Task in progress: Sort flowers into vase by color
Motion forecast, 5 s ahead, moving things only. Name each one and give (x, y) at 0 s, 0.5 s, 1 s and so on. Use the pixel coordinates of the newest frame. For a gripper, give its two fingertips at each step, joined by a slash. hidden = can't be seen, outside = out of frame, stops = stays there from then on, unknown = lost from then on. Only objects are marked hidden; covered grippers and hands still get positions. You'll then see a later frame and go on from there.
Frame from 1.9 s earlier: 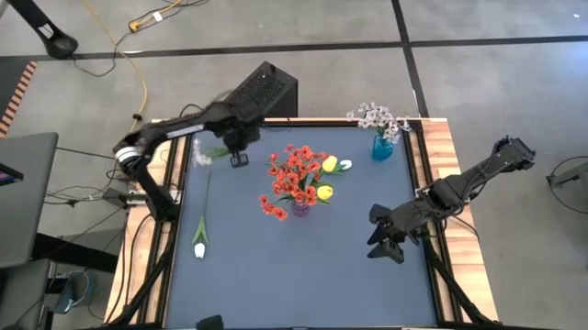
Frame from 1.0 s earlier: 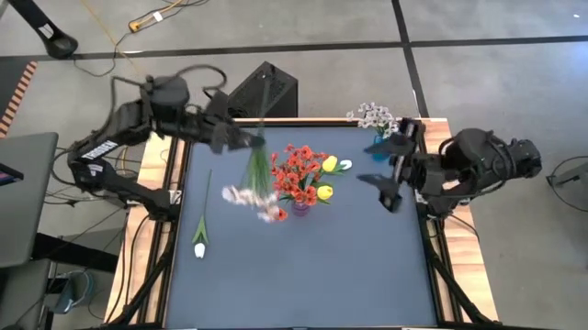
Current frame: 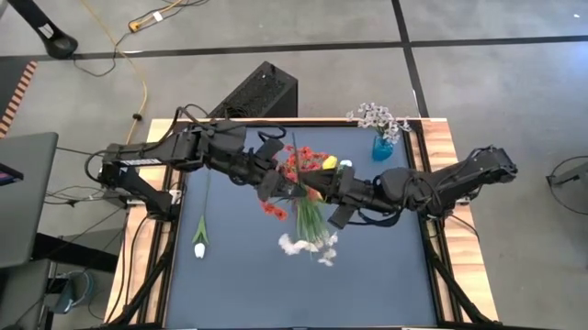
white blossom bunch: (309, 218) (300, 221) (293, 225) (290, 230) (297, 235) (378, 196) (467, 103) (482, 103) (472, 114) (463, 109) (450, 93)
robot's left gripper: (306, 194)/(306, 194) (299, 198)/(300, 199) (298, 200)/(298, 200) (292, 205)/(292, 205) (296, 197)/(298, 199) (291, 165)/(293, 169) (293, 161)/(295, 167) (305, 176)/(307, 183) (314, 185)/(316, 192) (313, 187)/(314, 195) (310, 183)/(312, 190)
robot's right gripper: (300, 177)/(301, 173) (299, 185)/(300, 182) (292, 189)/(292, 187) (278, 193)/(278, 193) (290, 187)/(290, 186) (350, 168)/(350, 167) (421, 122)/(422, 121) (443, 113)/(444, 112) (433, 124)/(434, 124) (429, 118)/(430, 118) (419, 108)/(420, 109)

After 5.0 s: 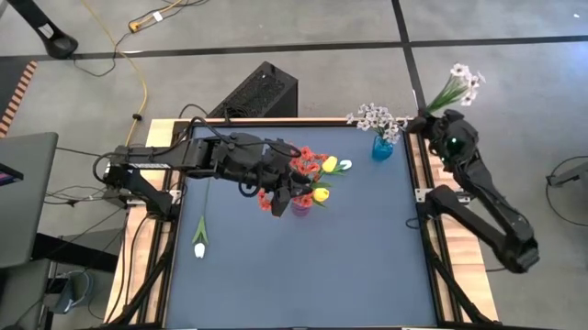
white blossom bunch: (450, 93) (450, 90) (434, 98) (425, 103) (408, 118) (394, 123) stops
robot's left gripper: (310, 183)/(312, 190) (309, 177)/(312, 183) (309, 181)/(312, 188) (309, 180)/(312, 186) (309, 180)/(312, 186) (309, 183)/(311, 189) (308, 184)/(311, 191) (303, 172)/(304, 180) (239, 140)/(244, 144) (213, 176)/(218, 179) (201, 204)/(207, 206)
robot's right gripper: (419, 108)/(420, 109) (418, 108)/(419, 108) (405, 116)/(406, 116) (401, 119)/(402, 119) (391, 128)/(395, 128) (381, 140)/(389, 137) (386, 144)/(394, 140) (377, 167)/(382, 162) (375, 197)/(377, 191) (366, 216)/(365, 208) (358, 237)/(357, 228)

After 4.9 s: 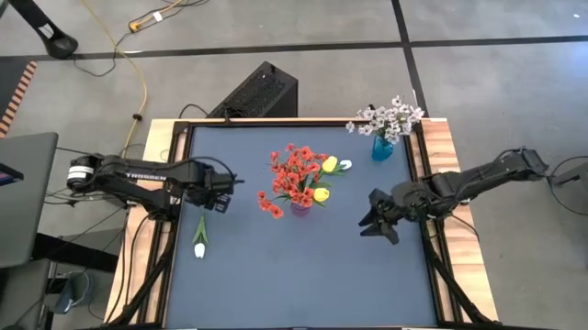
white tulip: (202, 223) (202, 224) (211, 213) (229, 171) (263, 182) (308, 216) (313, 218) (313, 220) (326, 235) (410, 174) (440, 140)
robot's left gripper: (202, 202)/(208, 204) (201, 208)/(207, 209) (208, 206)/(208, 206) (230, 152)/(230, 152) (265, 158)/(265, 158) (312, 186)/(312, 186) (318, 193)/(318, 193) (320, 195)/(320, 195) (321, 190)/(318, 190) (312, 168)/(307, 171) (313, 172)/(309, 175)
robot's right gripper: (361, 234)/(359, 225) (353, 240)/(351, 232) (352, 243)/(349, 234) (351, 242)/(346, 231) (361, 216)/(356, 201) (328, 186)/(328, 175) (321, 176)/(321, 170) (309, 180)/(308, 177) (319, 187)/(319, 187) (381, 172)/(381, 171) (406, 149)/(406, 148)

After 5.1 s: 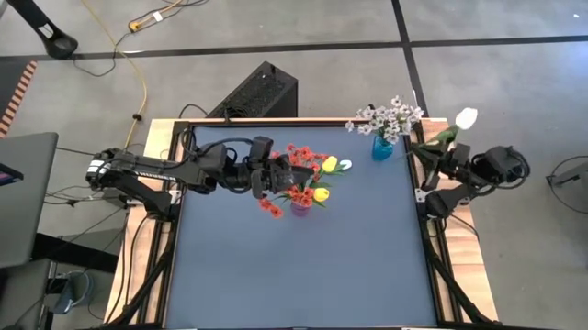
white tulip: (442, 136) (421, 147) (401, 155) (403, 152) (419, 142) (426, 135) (426, 132) (429, 128) (432, 120) (442, 115) (435, 117)
robot's left gripper: (313, 172)/(309, 175) (314, 168)/(312, 172) (315, 174)/(314, 179) (308, 175)/(307, 182) (307, 155)/(306, 163) (295, 139)/(296, 147) (266, 132)/(269, 142) (266, 135)/(269, 144) (267, 133)/(269, 143) (270, 122)/(272, 129) (268, 115)/(271, 120)
robot's right gripper: (409, 146)/(409, 145) (395, 152)/(395, 151) (376, 160)/(376, 159) (373, 158)/(373, 158) (386, 147)/(386, 146) (389, 143)/(389, 143) (390, 141)/(391, 140) (392, 139)/(393, 138) (396, 134)/(396, 133) (397, 126)/(397, 125) (396, 127)/(397, 127)

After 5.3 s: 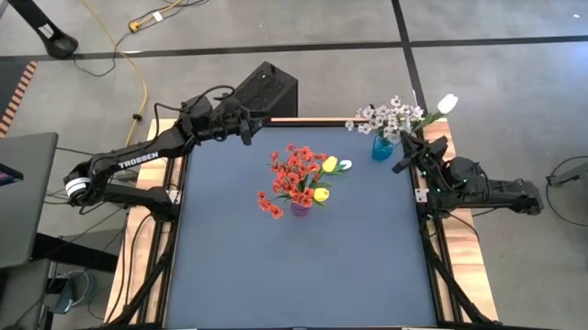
white tulip: (429, 119) (435, 118) (428, 116) (422, 118) (412, 127) (404, 134) stops
robot's left gripper: (267, 114)/(270, 118) (266, 113)/(270, 117) (270, 118)/(273, 123) (270, 120)/(273, 125) (270, 121)/(273, 125) (271, 123)/(274, 128) (271, 124)/(274, 129) (261, 138)/(265, 146) (269, 160)/(270, 168) (271, 162)/(271, 171) (268, 171)/(268, 171)
robot's right gripper: (400, 132)/(401, 132) (407, 127)/(407, 127) (406, 122)/(406, 122) (397, 123)/(398, 123) (394, 125)/(397, 124) (389, 133)/(397, 130) (390, 147)/(401, 143) (379, 173)/(385, 169) (376, 188)/(380, 183) (367, 193)/(367, 186) (361, 197)/(360, 190)

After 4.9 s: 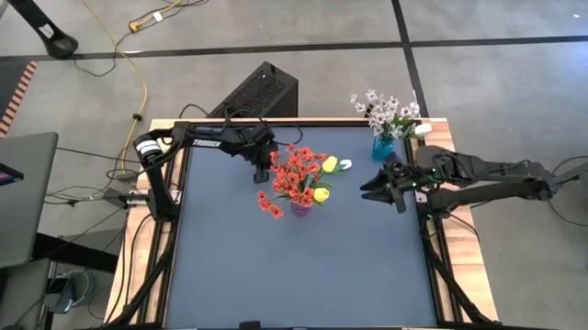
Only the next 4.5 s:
white tulip: (316, 169) (306, 172) (296, 175) (288, 178) (288, 178) (288, 178) (288, 167) (278, 126) (261, 72) (315, 96)
robot's left gripper: (269, 169)/(269, 170) (272, 154)/(272, 154) (263, 129)/(263, 129) (270, 154)/(271, 160) (286, 167)/(287, 175) (282, 173)/(283, 181) (283, 181)/(283, 181) (272, 125)/(272, 125) (255, 77)/(255, 77) (313, 102)/(313, 102)
robot's right gripper: (361, 197)/(360, 189) (362, 192)/(360, 186) (359, 185)/(358, 179) (359, 187)/(357, 181) (360, 193)/(358, 187) (360, 193)/(358, 187) (360, 193)/(358, 188) (360, 192)/(358, 186) (354, 148)/(354, 141) (328, 134)/(328, 125)

